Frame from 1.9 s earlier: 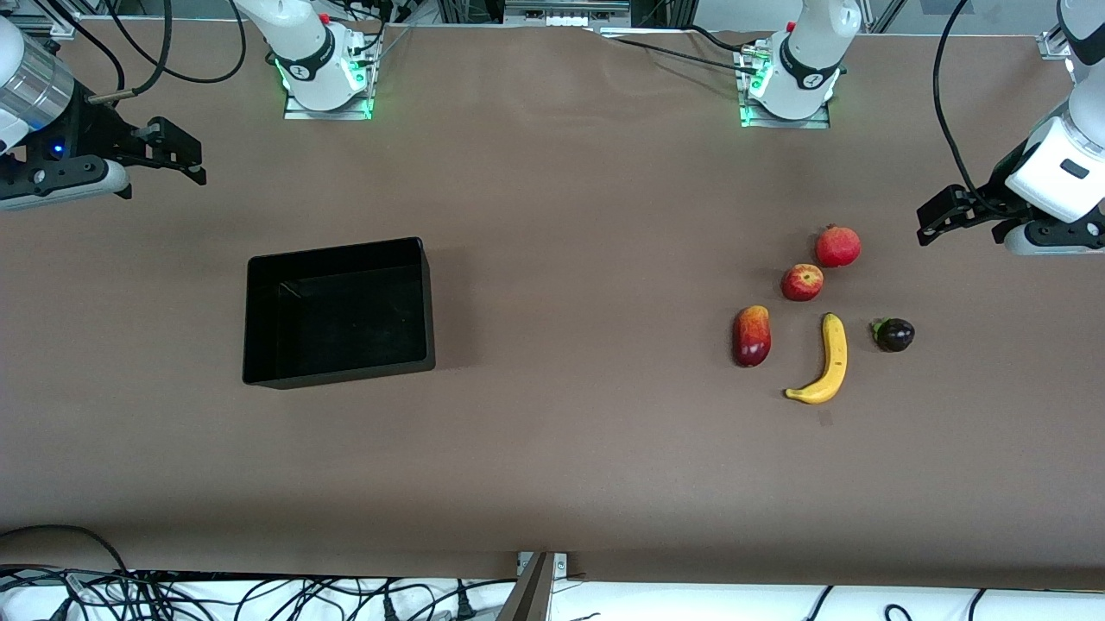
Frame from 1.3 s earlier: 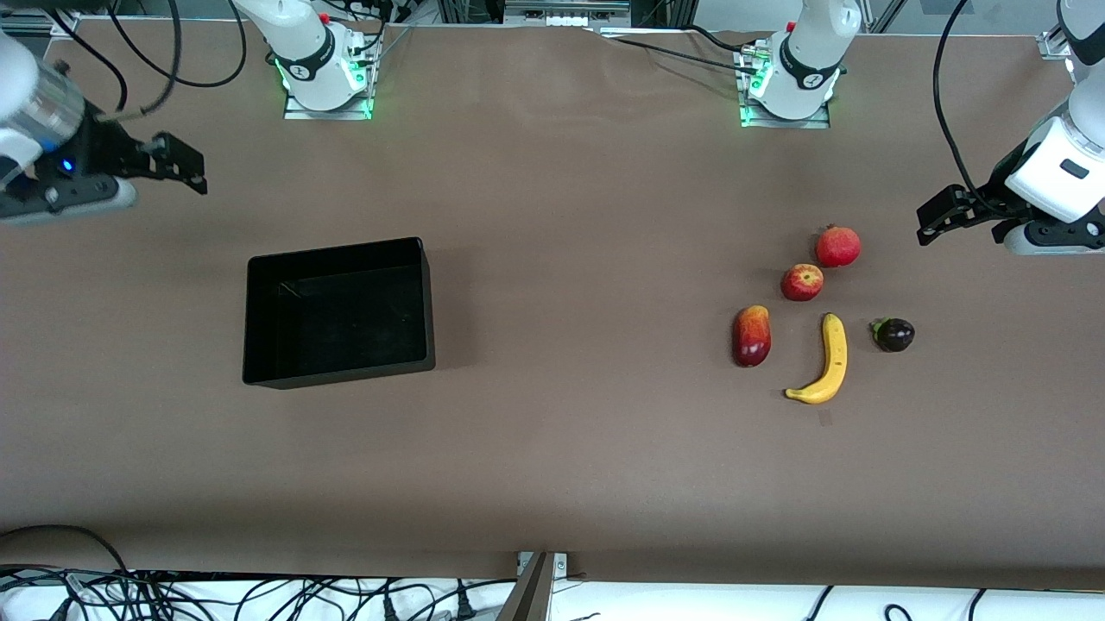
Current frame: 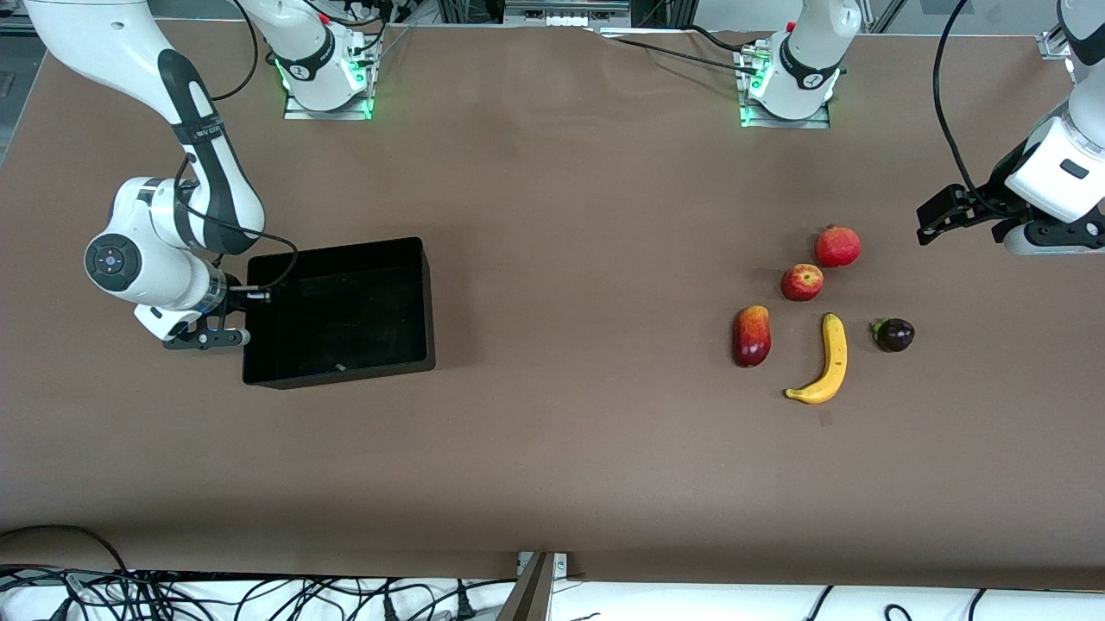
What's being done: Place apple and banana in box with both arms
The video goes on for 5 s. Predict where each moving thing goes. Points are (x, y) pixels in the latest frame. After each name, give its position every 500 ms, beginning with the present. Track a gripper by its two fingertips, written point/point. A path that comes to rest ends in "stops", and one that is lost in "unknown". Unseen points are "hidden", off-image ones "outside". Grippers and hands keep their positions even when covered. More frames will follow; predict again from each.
black box: (338, 312) (342, 322) (412, 326) (560, 306) (627, 300) (639, 300) stops
robot's left gripper: (922, 239)/(991, 237) (922, 239)/(991, 237) (922, 239)/(991, 237) (922, 239)/(991, 237) (921, 239)/(990, 237) (914, 233)/(982, 234) (851, 252)/(908, 256) (792, 287)/(839, 294) (777, 280)/(822, 287) (786, 284)/(817, 290) (763, 291)/(800, 296)
robot's right gripper: (244, 307)/(270, 306) (255, 315)/(257, 315) (306, 319)/(309, 318) (473, 279)/(475, 279) (545, 280)/(547, 280) (552, 281)/(564, 281) (454, 305)/(506, 305) (243, 271)/(304, 265) (157, 238)/(221, 232) (165, 235)/(228, 228) (152, 228)/(217, 220)

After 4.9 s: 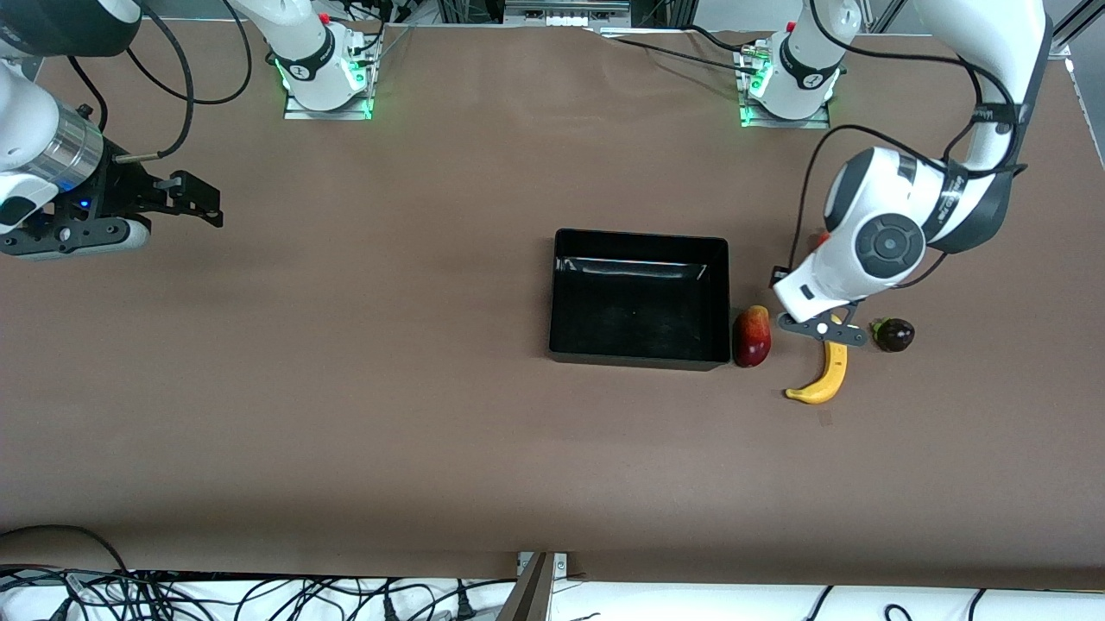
yellow banana: (827, 362) (827, 362) (827, 362) (827, 362) (827, 362) (827, 362) (827, 362) (830, 363) (783, 347) (737, 331) hidden
robot's left gripper: (782, 289)/(818, 296) (684, 287)/(718, 286) (663, 288)/(694, 287) (657, 290)/(700, 288) (722, 309)/(776, 305) (815, 360)/(867, 373) (813, 367)/(856, 383) (827, 371)/(843, 376) (813, 357)/(832, 362) (659, 307)/(678, 309) (621, 308)/(638, 309)
robot's right gripper: (152, 229)/(218, 221) (143, 229)/(211, 221) (133, 237)/(202, 230) (127, 249)/(196, 243) stops

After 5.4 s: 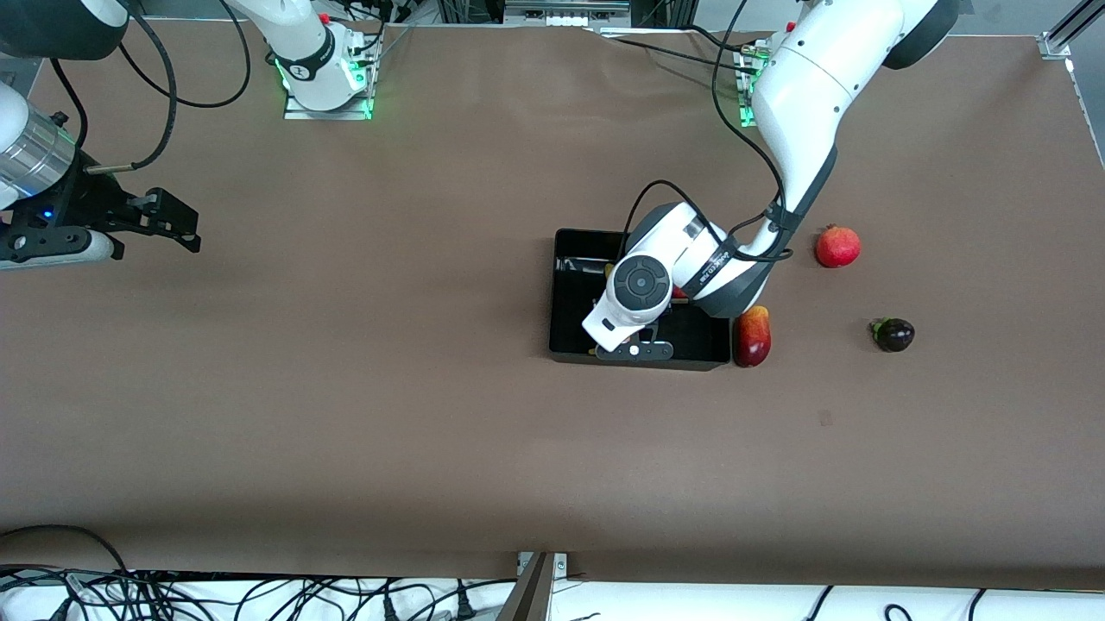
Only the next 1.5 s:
robot's left gripper: (616, 312)/(641, 312) (660, 322)/(713, 319) (796, 278)/(861, 282) (891, 225)/(961, 232)

